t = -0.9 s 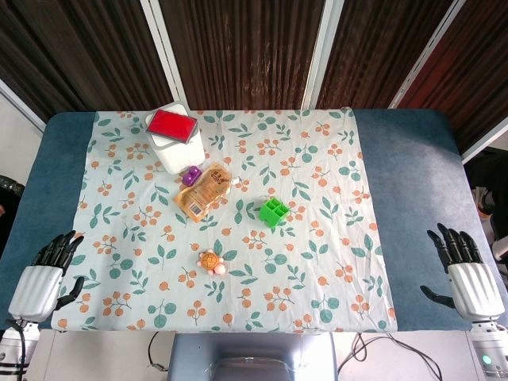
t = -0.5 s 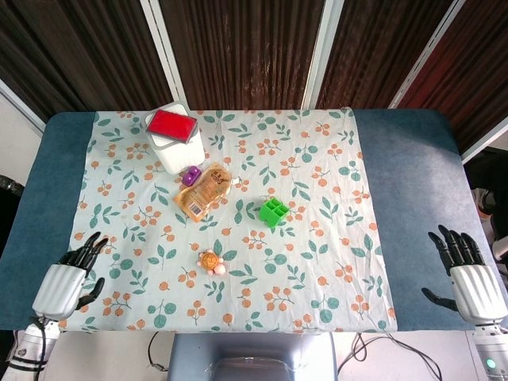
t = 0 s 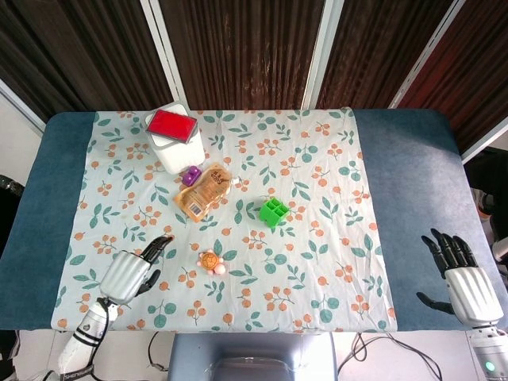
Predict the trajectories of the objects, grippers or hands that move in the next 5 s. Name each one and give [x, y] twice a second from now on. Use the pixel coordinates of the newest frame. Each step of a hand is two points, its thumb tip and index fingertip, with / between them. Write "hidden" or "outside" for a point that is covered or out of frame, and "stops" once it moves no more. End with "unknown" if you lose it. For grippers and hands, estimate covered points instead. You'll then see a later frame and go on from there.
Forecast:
left robot hand: [157, 271]/[172, 238] [187, 274]/[205, 245] [196, 276]/[214, 253] [201, 273]/[216, 254] [204, 266]/[214, 251] [207, 266]/[214, 253] [206, 272]/[217, 256] [205, 276]/[217, 258] [205, 274]/[213, 259] [206, 275]/[215, 259] [191, 280]/[211, 249]

